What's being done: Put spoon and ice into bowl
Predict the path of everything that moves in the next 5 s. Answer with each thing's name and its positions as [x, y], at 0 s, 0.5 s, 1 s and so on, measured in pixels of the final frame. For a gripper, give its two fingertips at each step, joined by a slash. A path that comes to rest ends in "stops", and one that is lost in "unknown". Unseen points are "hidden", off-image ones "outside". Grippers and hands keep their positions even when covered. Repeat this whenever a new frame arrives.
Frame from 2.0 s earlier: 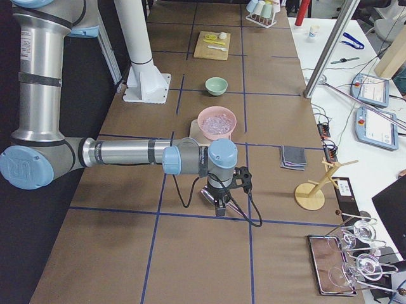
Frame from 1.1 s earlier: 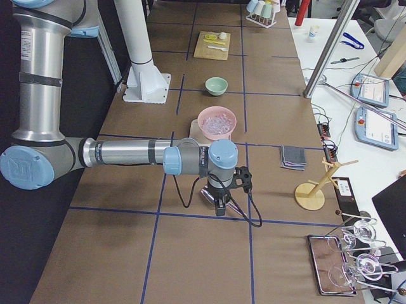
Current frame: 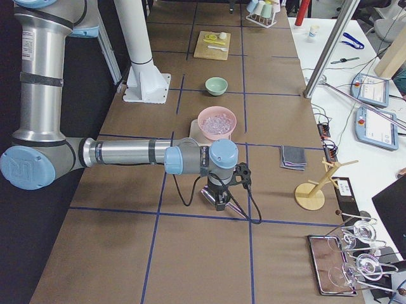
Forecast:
white plastic spoon: [218, 48] [218, 48] [218, 48] [218, 48] [218, 48] [219, 48] [220, 48] [221, 50] [217, 60] [213, 71] [211, 77]
robot's left gripper: [228, 18]/[226, 22] [227, 38]/[224, 42] [223, 44]/[218, 48] [221, 46]/[216, 50] [220, 47]/[216, 51] [218, 50]/[218, 50] [220, 49]/[219, 50] [217, 58]/[217, 59] [210, 71]/[209, 72] [211, 78]/[210, 79] [214, 76]/[210, 81]
robot's right gripper: [215, 183]/[219, 204] [216, 180]/[221, 201] [215, 180]/[221, 201] [215, 181]/[220, 201] [215, 181]/[220, 201] [214, 182]/[219, 202] [214, 181]/[220, 202] [214, 178]/[219, 199] [214, 176]/[220, 196] [214, 175]/[220, 194] [216, 172]/[222, 192]

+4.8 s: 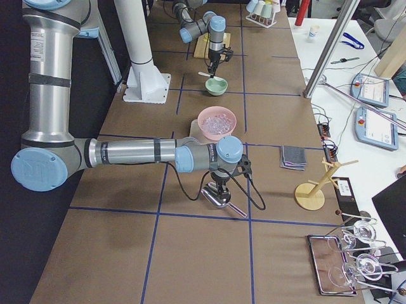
clear ice cube: [216, 128] hidden hidden hidden [216, 128] [216, 128] [216, 128] [216, 128] [216, 127] [216, 120] [216, 103]
robot's left gripper: [212, 78]/[211, 80] [219, 70]/[216, 76] [227, 64]/[223, 69] [229, 59]/[225, 64] [232, 49]/[230, 54] stops
robot's right gripper: [215, 174]/[220, 194] [222, 164]/[226, 183] [228, 144]/[230, 162] [234, 132]/[234, 150] [234, 108]/[232, 123] [218, 107]/[218, 119] [213, 116]/[216, 127] [213, 120]/[217, 130] [213, 120]/[217, 129] [214, 122]/[216, 125] [218, 96]/[219, 100]

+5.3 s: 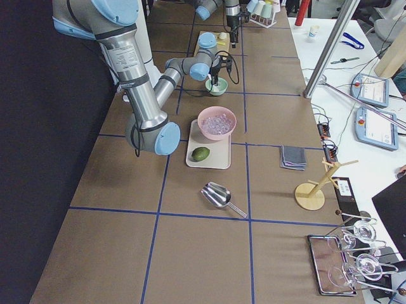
robot's left gripper: [234, 45]/[232, 50] [236, 43]/[234, 48] [236, 43]/[234, 48] [236, 42]/[233, 48] [237, 32]/[234, 37] [243, 12]/[239, 17] [242, 3]/[239, 7] [240, 3]/[237, 8] [237, 3]/[235, 8] stops
robot's right gripper: [217, 82]/[217, 85] [217, 76]/[217, 79] [217, 75]/[216, 84] [226, 84]/[224, 98] [237, 122]/[238, 139] [240, 163]/[244, 182] [244, 182]/[248, 203] [251, 183]/[255, 204] [248, 184]/[253, 205] [246, 185]/[250, 206] [243, 186]/[249, 208]

